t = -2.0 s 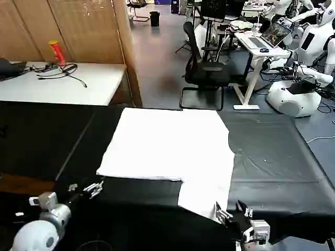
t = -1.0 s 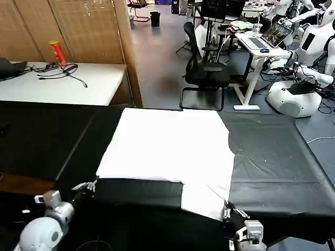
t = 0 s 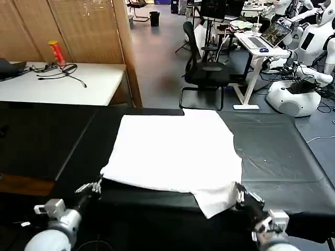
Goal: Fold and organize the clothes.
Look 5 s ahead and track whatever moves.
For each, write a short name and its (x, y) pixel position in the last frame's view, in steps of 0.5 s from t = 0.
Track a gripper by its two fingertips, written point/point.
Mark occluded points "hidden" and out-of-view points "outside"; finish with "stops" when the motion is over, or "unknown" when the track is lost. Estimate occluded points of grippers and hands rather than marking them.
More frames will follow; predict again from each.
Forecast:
white T-shirt: (177, 156) (174, 146) (174, 143) (175, 142) (175, 141) (175, 141) (175, 141) (176, 146) (179, 159) (176, 166) (175, 167)
robot's left gripper: (105, 172)/(105, 172) (107, 161)/(107, 161) (108, 151)/(108, 151) (107, 145)/(123, 147) (103, 146)/(120, 147) (106, 162)/(121, 163) (113, 166)/(113, 166) (109, 172)/(109, 172) (107, 187)/(107, 187) (92, 194)/(110, 199) (87, 195)/(106, 201)
robot's right gripper: (235, 160)/(235, 160) (234, 144)/(234, 144) (230, 140)/(230, 140) (221, 139)/(236, 139) (226, 150)/(243, 148) (228, 162)/(243, 160) (234, 163)/(236, 163) (247, 173)/(248, 173) (249, 190)/(250, 190) (239, 196)/(259, 192) (231, 188)/(251, 184)

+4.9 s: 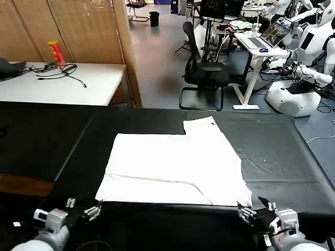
white T-shirt: (175, 167) (175, 167) (175, 167) (175, 167) (175, 167) (175, 167) (176, 164) (176, 165) (175, 168) (175, 172) (175, 175)
robot's left gripper: (88, 194)/(107, 200) (91, 163)/(110, 166) (104, 132)/(119, 131) (112, 130)/(125, 129) (118, 134)/(126, 134) (123, 135)/(124, 135) (122, 126)/(123, 126) (118, 128)/(118, 128) (111, 146)/(111, 146) (110, 159)/(110, 159) (102, 162)/(118, 169)
robot's right gripper: (233, 192)/(253, 189) (226, 148)/(244, 145) (216, 122)/(232, 121) (210, 121)/(224, 121) (211, 125)/(224, 126) (216, 126)/(217, 126) (221, 117)/(221, 117) (231, 124)/(231, 124) (238, 143)/(238, 143) (236, 161)/(236, 161) (227, 167)/(243, 161)

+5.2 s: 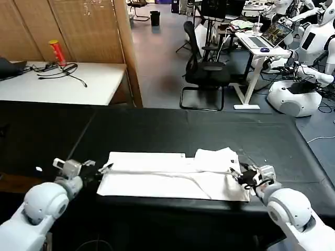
white T-shirt: (175, 175) (175, 175) (175, 175) (176, 171) (176, 168) (176, 168) (176, 168) (176, 169) (160, 167) (129, 163) (136, 163)
robot's left gripper: (103, 160)/(119, 166) (111, 151)/(126, 154) (119, 156)/(119, 156) (121, 152)/(121, 152) (118, 145)/(132, 146) (107, 147)/(122, 148) (106, 157)/(121, 158) (118, 162)/(119, 163) (112, 159)/(112, 159) (71, 144)/(71, 144) (102, 146)/(102, 146)
robot's right gripper: (227, 163)/(244, 158) (226, 147)/(242, 145) (227, 147)/(231, 146) (232, 142)/(233, 142) (224, 146)/(239, 147) (230, 145)/(247, 145) (235, 141)/(253, 141) (238, 140)/(258, 140) (243, 139)/(263, 139) (243, 140)/(263, 140) (247, 146)/(268, 148)

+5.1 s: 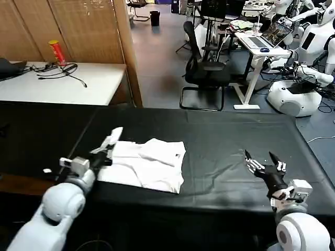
white T-shirt: (138, 163) (142, 164) (147, 165) (150, 165) (150, 165) (150, 165) (150, 165) (150, 165) (149, 165) (145, 165) (133, 163)
robot's left gripper: (113, 145)/(113, 145) (151, 148)/(151, 148) (165, 152)/(167, 153) (169, 157)/(186, 160) (140, 144)/(157, 148) (110, 146)/(129, 150) (106, 150)/(124, 152) (110, 153)/(126, 154) (115, 158)/(127, 154) (123, 154)/(123, 154) (115, 152)/(115, 152)
robot's right gripper: (249, 148)/(270, 149) (254, 153)/(275, 155) (251, 154)/(272, 156) (237, 156)/(257, 156) (195, 157)/(212, 152) (163, 159)/(178, 151) (177, 157)/(193, 151) (198, 153)/(215, 149) (200, 151)/(219, 148) (205, 151)/(224, 148) (207, 152)/(227, 149)

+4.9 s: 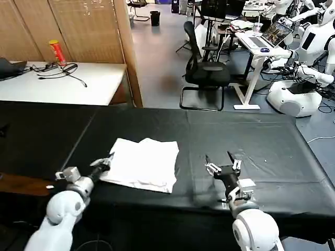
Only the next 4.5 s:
white T-shirt: (142, 164) (96, 156) (74, 147) (112, 162) (122, 165) (125, 165) (138, 166) (159, 168) (163, 169) (163, 169)
robot's left gripper: (119, 153)/(119, 153) (84, 140)/(84, 140) (68, 122)/(68, 122) (136, 146)/(153, 154) (145, 145)/(162, 154) (133, 145)/(151, 154) (120, 141)/(139, 148) (111, 143)/(130, 149) (106, 147)/(125, 152) (99, 167)/(119, 170)
robot's right gripper: (207, 152)/(227, 149) (204, 152)/(223, 149) (201, 155)/(220, 152) (196, 159)/(214, 157) (166, 169)/(182, 166) (151, 170)/(157, 169) (163, 170)/(163, 170) (188, 169)/(204, 166) (206, 164)/(224, 159) (224, 169)/(247, 166)

